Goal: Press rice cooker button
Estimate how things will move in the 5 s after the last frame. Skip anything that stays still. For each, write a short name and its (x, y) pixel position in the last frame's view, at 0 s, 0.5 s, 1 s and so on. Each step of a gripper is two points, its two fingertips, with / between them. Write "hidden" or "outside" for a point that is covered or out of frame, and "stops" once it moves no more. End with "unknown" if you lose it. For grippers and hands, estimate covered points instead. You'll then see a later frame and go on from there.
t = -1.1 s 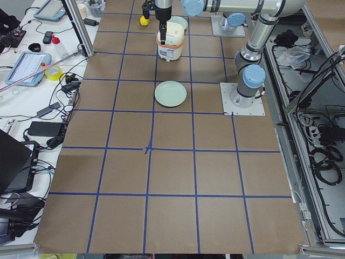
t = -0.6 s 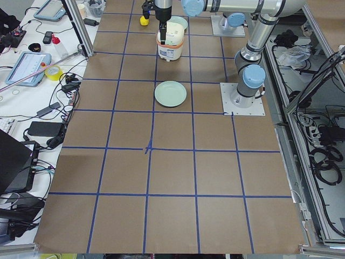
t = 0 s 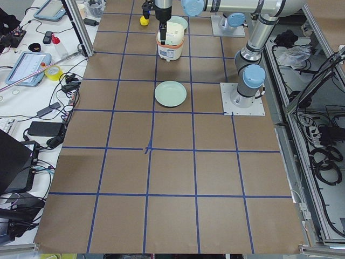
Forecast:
right gripper: outside outside outside outside outside (169, 9)/(169, 8) (170, 14)/(170, 13) (171, 19)/(171, 18) (172, 24)/(172, 23) stops

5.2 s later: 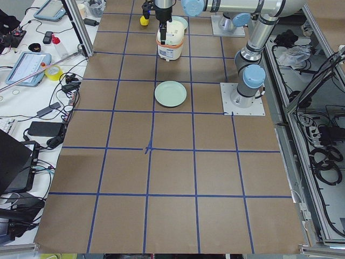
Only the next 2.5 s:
right gripper: (170, 22)/(170, 21) (167, 15)/(167, 14) outside outside outside outside

